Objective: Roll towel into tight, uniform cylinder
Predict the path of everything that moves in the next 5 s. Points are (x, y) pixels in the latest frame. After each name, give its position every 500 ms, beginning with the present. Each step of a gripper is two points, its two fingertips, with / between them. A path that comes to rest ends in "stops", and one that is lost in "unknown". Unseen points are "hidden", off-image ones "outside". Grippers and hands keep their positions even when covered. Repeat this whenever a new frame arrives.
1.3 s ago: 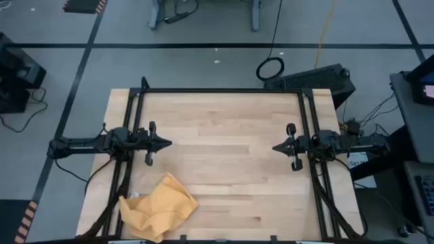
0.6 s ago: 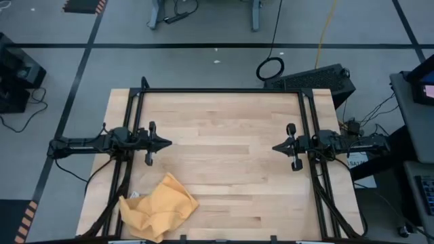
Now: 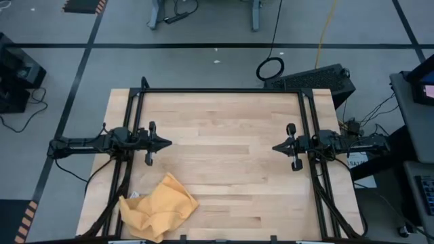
robot's left gripper: (172, 143)/(172, 144) (172, 143)/(172, 144) (172, 143)/(172, 144) (172, 143)/(172, 144) (172, 142)/(172, 143) (172, 140)/(172, 141) (170, 133)/(170, 134) (160, 127)/(160, 128) (173, 153)/(172, 154) (174, 157)/(174, 158) (175, 157)/(175, 158)
robot's right gripper: (272, 148)/(272, 148) (272, 148)/(272, 148) (272, 148)/(272, 148) (272, 148)/(272, 148) (280, 138)/(280, 138) (275, 125)/(275, 125) (249, 139)/(249, 139) (233, 157)/(233, 157) (216, 169)/(216, 169) (188, 187)/(188, 182) (185, 193)/(186, 185)

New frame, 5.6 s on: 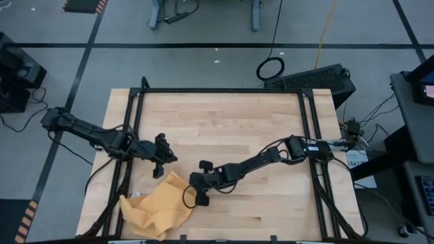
orange towel: (160, 207) (167, 201) (169, 201) (174, 193) (183, 183) (187, 178) (207, 156) (215, 151) (215, 156) stops
robot's left gripper: (177, 159)/(177, 160) (185, 163)/(184, 170) (191, 172)/(190, 174) (195, 160)/(195, 160) (198, 150)/(198, 150) (198, 151)/(198, 152) (192, 132)/(192, 132) (195, 143)/(194, 145) (194, 157)/(192, 168) (194, 159)/(195, 169) (196, 155)/(196, 165)
robot's right gripper: (193, 184)/(193, 184) (196, 173)/(196, 173) (198, 172)/(198, 172) (210, 169)/(211, 165) (208, 163)/(214, 153) (209, 152)/(210, 151) (226, 119)/(226, 119) (229, 136)/(229, 136) (239, 156)/(239, 156) (240, 149)/(240, 149) (240, 149)/(240, 149)

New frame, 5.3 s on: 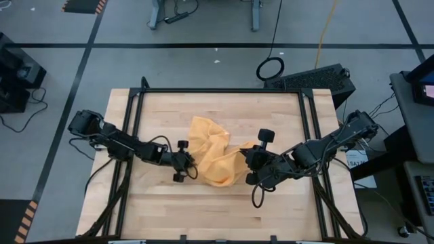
orange towel: (216, 155) (216, 154) (216, 155) (216, 155) (217, 156) (218, 157) (220, 158) (222, 160) (223, 160) (221, 156) (220, 152)
robot's left gripper: (195, 161)/(194, 165) (197, 159)/(197, 159) (191, 152)/(189, 157) (196, 155)/(192, 157) (197, 159)/(197, 159) (194, 139)/(194, 139) (184, 144)/(184, 144) (182, 156)/(182, 156) (182, 159)/(182, 160) (182, 160)/(182, 160) (187, 146)/(187, 146)
robot's right gripper: (240, 149)/(240, 149) (240, 150)/(240, 150) (241, 152)/(241, 152) (241, 152)/(241, 152) (241, 152)/(241, 152) (246, 154)/(246, 154) (256, 151)/(256, 151) (255, 192)/(256, 185) (268, 182)/(271, 174) (270, 175)/(273, 167) (265, 159)/(265, 159)

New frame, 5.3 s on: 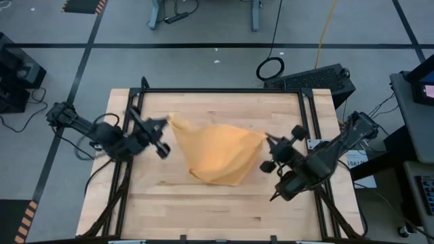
orange towel: (218, 150) (220, 147) (222, 149) (224, 157) (228, 157) (229, 161) (230, 165) stops
robot's left gripper: (171, 118)/(171, 118) (173, 104)/(173, 104) (181, 131)/(181, 131) (179, 134)/(179, 134) (176, 132)/(176, 132) (181, 145)/(181, 145) (184, 148)/(184, 148) stops
robot's right gripper: (266, 133)/(266, 133) (272, 105)/(272, 105) (267, 124)/(267, 124) (259, 147)/(259, 147) (261, 172)/(263, 165) (253, 166)/(255, 159) (259, 194)/(260, 187) (262, 182)/(264, 175) (259, 182)/(261, 173) (260, 177)/(260, 176) (259, 177)/(259, 176)

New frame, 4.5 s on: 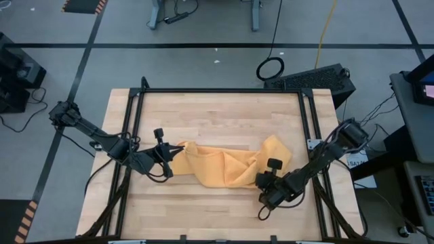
orange towel: (231, 165) (231, 166) (231, 166) (231, 166) (231, 165) (218, 144) (228, 98) (224, 119) (218, 156) (218, 167) (217, 169)
robot's left gripper: (185, 147)/(185, 147) (185, 147)/(185, 147) (187, 149)/(187, 150) (187, 149)/(187, 149) (187, 147)/(187, 147) (181, 98)/(181, 98) (174, 62)/(174, 62) (165, 116)/(165, 116) (161, 166)/(161, 166) (164, 199)/(164, 199) (160, 211)/(159, 211)
robot's right gripper: (260, 177)/(260, 176) (259, 177)/(259, 176) (258, 176)/(259, 176) (260, 176)/(261, 171) (259, 167)/(259, 167) (266, 114)/(266, 114) (299, 65)/(299, 65) (281, 105)/(281, 105) (278, 151)/(278, 151) (284, 177)/(285, 177) (274, 194)/(276, 189)

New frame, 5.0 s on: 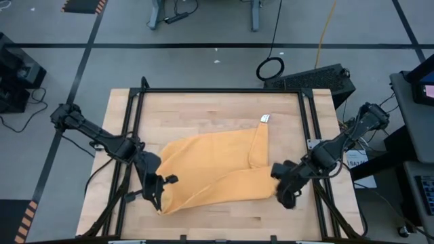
orange towel: (217, 169) (218, 169) (218, 168) (219, 168) (219, 168) (220, 168) (221, 166) (224, 163) (225, 163) (224, 164) (220, 167)
robot's left gripper: (160, 211)/(159, 211) (165, 209)/(164, 209) (166, 208)/(166, 209) (166, 208)/(166, 208) (167, 207)/(166, 208) (167, 207)/(166, 208) (167, 207)/(166, 208) (169, 207)/(168, 207) (172, 212)/(172, 212) (166, 219)/(165, 219) (159, 229)/(158, 230)
robot's right gripper: (274, 194)/(276, 189) (253, 164)/(256, 161) (248, 167)/(251, 163) (255, 163)/(255, 163) (251, 166)/(254, 162) (251, 165)/(252, 164) (273, 153)/(273, 153) (292, 148)/(292, 148) (291, 152)/(295, 149) (278, 163)/(282, 159) (270, 164)/(273, 158)

